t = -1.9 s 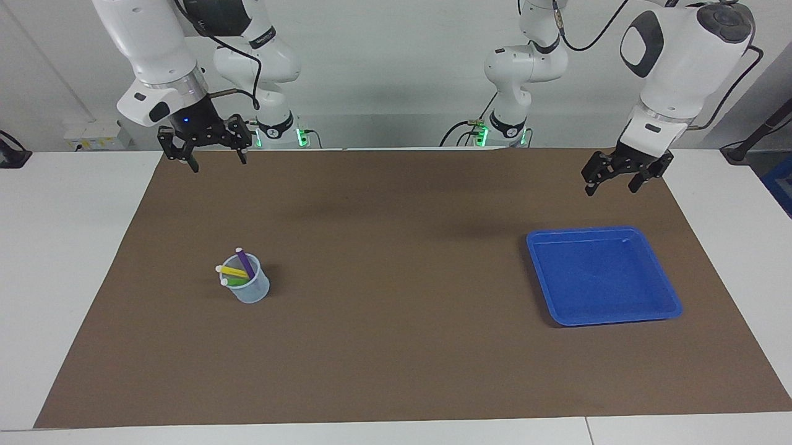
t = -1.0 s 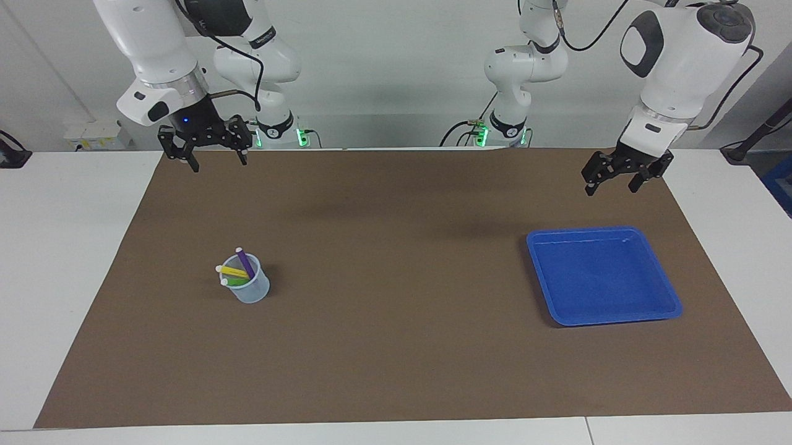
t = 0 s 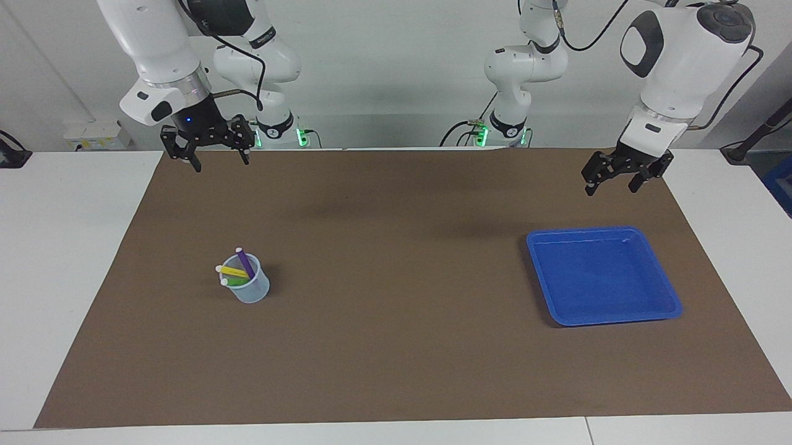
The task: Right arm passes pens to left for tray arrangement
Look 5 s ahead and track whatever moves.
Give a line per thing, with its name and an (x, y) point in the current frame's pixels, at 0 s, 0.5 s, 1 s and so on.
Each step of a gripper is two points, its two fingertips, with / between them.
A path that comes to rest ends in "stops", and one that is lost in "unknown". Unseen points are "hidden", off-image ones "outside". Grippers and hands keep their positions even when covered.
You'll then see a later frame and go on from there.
robot's right gripper: (201, 169)/(246, 162) (201, 168)/(246, 162) (201, 168)/(246, 161) (195, 176)/(240, 168) (203, 207)/(246, 199) (211, 234)/(251, 225) (219, 251)/(256, 241) (228, 254)/(258, 243) (231, 254)/(259, 242) (230, 255)/(255, 244) (231, 255)/(251, 245)

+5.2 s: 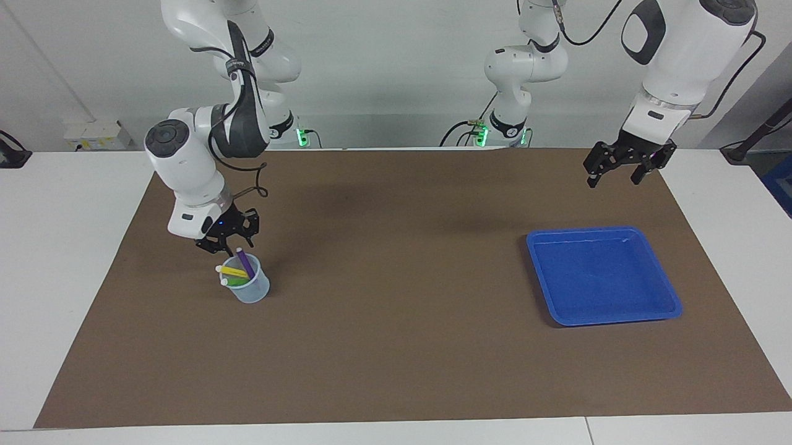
purple pen: (249, 271) (249, 271) (249, 271) (249, 271) (248, 270) (243, 258) (271, 233) (341, 224) (404, 224) (431, 221) (446, 213)
robot's left gripper: (594, 184)/(634, 181) (585, 178)/(626, 175) (577, 175)/(618, 173) (574, 177)/(615, 175) (574, 179)/(615, 177) (576, 179)/(617, 177) (576, 179)/(618, 177) (563, 175)/(604, 176) (551, 177)/(586, 180) (544, 191)/(558, 183) (525, 219)/(524, 201)
robot's right gripper: (232, 254)/(251, 246) (233, 255)/(250, 247) (234, 255)/(248, 248) (236, 255)/(247, 250) (238, 254)/(244, 251) (230, 243)/(237, 240) (232, 202)/(240, 199) (322, 194)/(329, 192) (395, 203)/(402, 203) (426, 197)/(432, 197) (436, 192)/(442, 191)

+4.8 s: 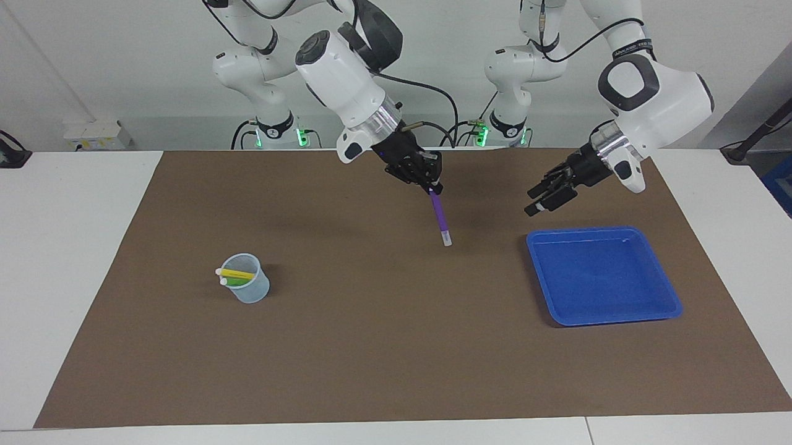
purple pen: (441, 216) (453, 209) (453, 209) (455, 208) (455, 208) (456, 206) (458, 205) (483, 211) (534, 222) (594, 236) (623, 254)
robot's left gripper: (530, 212)/(532, 197) (500, 231)/(499, 212) (474, 229)/(475, 206) (449, 220)/(453, 205) (454, 221)/(456, 209) (454, 217)/(455, 212) (454, 217)/(455, 212) (475, 219)/(477, 216) (527, 228)/(532, 227) (589, 244)/(595, 244) (619, 261)/(626, 261)
robot's right gripper: (433, 193)/(439, 192) (447, 184)/(453, 184) (447, 185)/(453, 185) (449, 183)/(456, 183) (449, 183)/(456, 183) (449, 184)/(456, 183) (446, 184)/(458, 183) (409, 192)/(443, 189) (321, 219)/(359, 210) (239, 252)/(278, 234) (214, 280)/(249, 255)

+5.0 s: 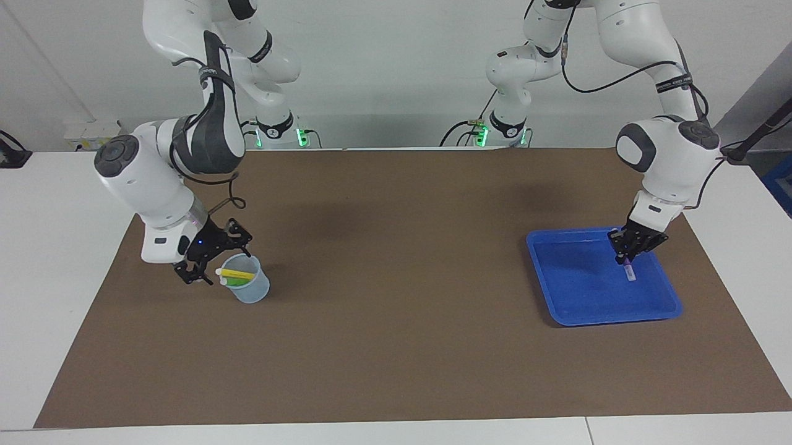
purple pen: (625, 256) (627, 265) (628, 272) stops
robot's left gripper: (621, 263)/(628, 262) (625, 275)/(631, 275) (626, 277)/(632, 277) (626, 280)/(632, 279) (631, 280)/(637, 280) (630, 281)/(639, 280) (627, 280)/(643, 279) (630, 285)/(661, 283) (631, 284)/(667, 281) (632, 277)/(667, 275) (614, 262)/(642, 256)
robot's right gripper: (213, 281)/(248, 256) (214, 290)/(244, 266) (223, 287)/(244, 269) (227, 285)/(242, 272) (225, 287)/(243, 272) (221, 292)/(241, 276) (228, 292)/(248, 276) (228, 292)/(248, 277) (229, 291)/(246, 278) stops

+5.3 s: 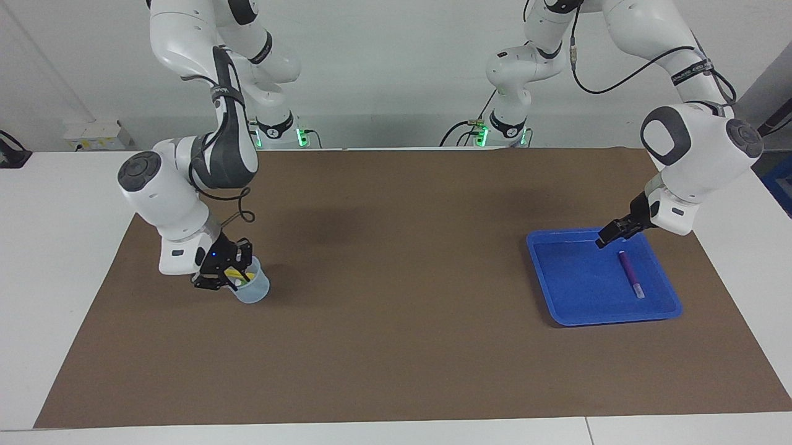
green pen: (241, 283) (241, 283) (241, 283) (241, 283) (241, 283) (240, 281) (238, 266) (244, 222) (337, 209) (416, 206) (446, 206)
robot's left gripper: (601, 245)/(624, 236) (571, 225)/(591, 211) (555, 218)/(571, 202) (536, 213)/(550, 194) (533, 212)/(545, 192) (529, 210)/(541, 189) (521, 204)/(531, 183) (506, 203)/(503, 176) (489, 202)/(480, 172) (467, 202)/(456, 173) (478, 218)/(465, 190)
robot's right gripper: (236, 289)/(246, 280) (237, 291)/(253, 279) (238, 291)/(253, 279) (238, 290)/(251, 280) (240, 288)/(248, 282) (240, 288)/(247, 283) (228, 271)/(236, 267) (242, 225)/(250, 222) (334, 212)/(341, 211) (413, 211)/(420, 211) (436, 208)/(443, 207)

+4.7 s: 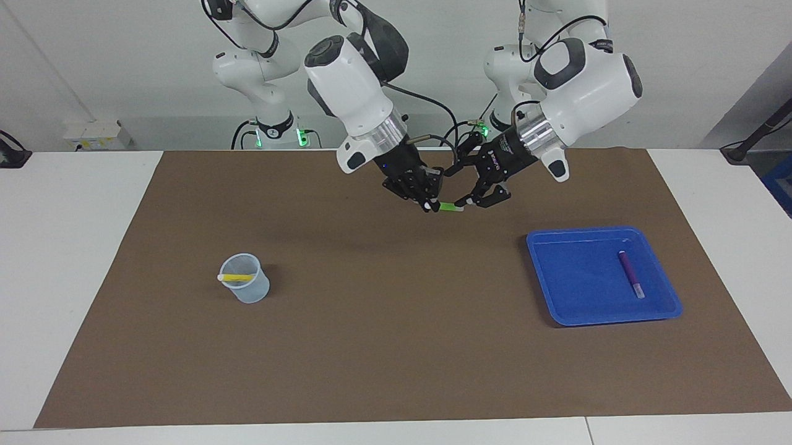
green pen: (442, 206) (448, 205) (447, 206) (447, 206) (447, 206) (448, 204) (458, 200) (476, 195) (516, 201) (570, 226) (592, 253)
robot's left gripper: (459, 205)/(448, 177) (485, 221)/(472, 193) (469, 217)/(459, 191) (458, 222)/(448, 198) (453, 216)/(448, 203) (455, 213)/(452, 206) (458, 209)/(455, 202) (478, 206)/(478, 201) (514, 208)/(518, 205) (566, 232)/(572, 231) (593, 259)/(600, 259)
robot's right gripper: (429, 210)/(436, 210) (435, 208)/(442, 208) (435, 210)/(442, 210) (435, 210)/(442, 210) (435, 210)/(442, 210) (436, 208)/(443, 208) (423, 211)/(445, 211) (368, 220)/(406, 218) (253, 251)/(293, 239) (202, 272)/(239, 256) (205, 280)/(239, 263)

